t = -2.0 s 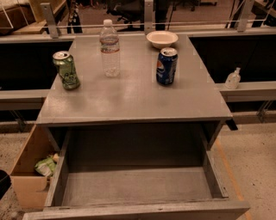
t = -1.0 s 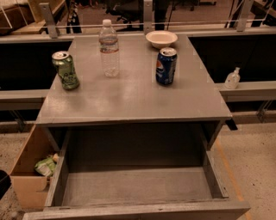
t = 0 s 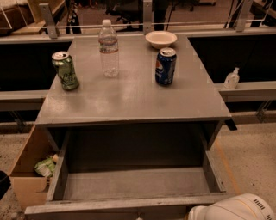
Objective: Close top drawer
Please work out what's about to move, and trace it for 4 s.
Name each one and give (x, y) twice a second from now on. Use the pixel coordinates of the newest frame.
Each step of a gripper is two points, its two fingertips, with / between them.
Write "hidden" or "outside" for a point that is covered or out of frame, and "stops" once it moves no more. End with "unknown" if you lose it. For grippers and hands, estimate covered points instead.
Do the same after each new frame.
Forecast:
gray wooden top drawer: (135, 168) (135, 164) (135, 158) (135, 153) (135, 149) (135, 144) (135, 135) (134, 131) (134, 128)
robot gripper: outside outside (184, 201)/(190, 202) (179, 192)/(185, 194) (177, 187)/(183, 189) (175, 180)/(181, 181) (172, 167)/(178, 168) (166, 158)/(172, 159) (162, 153)/(168, 154)

